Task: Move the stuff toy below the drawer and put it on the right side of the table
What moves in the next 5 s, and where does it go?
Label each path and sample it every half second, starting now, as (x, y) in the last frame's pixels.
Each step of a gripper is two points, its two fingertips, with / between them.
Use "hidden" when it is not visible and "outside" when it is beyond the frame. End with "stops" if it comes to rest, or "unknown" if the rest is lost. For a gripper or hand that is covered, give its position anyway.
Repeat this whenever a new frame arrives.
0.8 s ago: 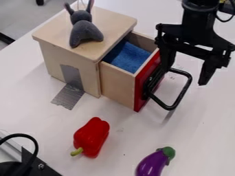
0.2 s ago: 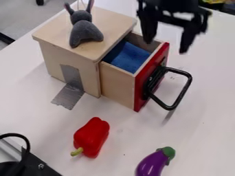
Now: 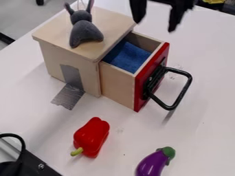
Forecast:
gray stuffed bunny: (84, 27) (84, 27) (83, 28) (82, 31) (81, 33) (85, 36) (115, 30) (175, 29) (213, 47) (221, 57) (223, 68)
black robot gripper: (137, 23)/(171, 32) outside outside outside (71, 26)/(87, 33) (77, 27)/(92, 34) (106, 19)/(118, 25) (166, 18)/(177, 23) (204, 37)/(216, 42) (211, 49)/(223, 53) (210, 57)/(231, 63)

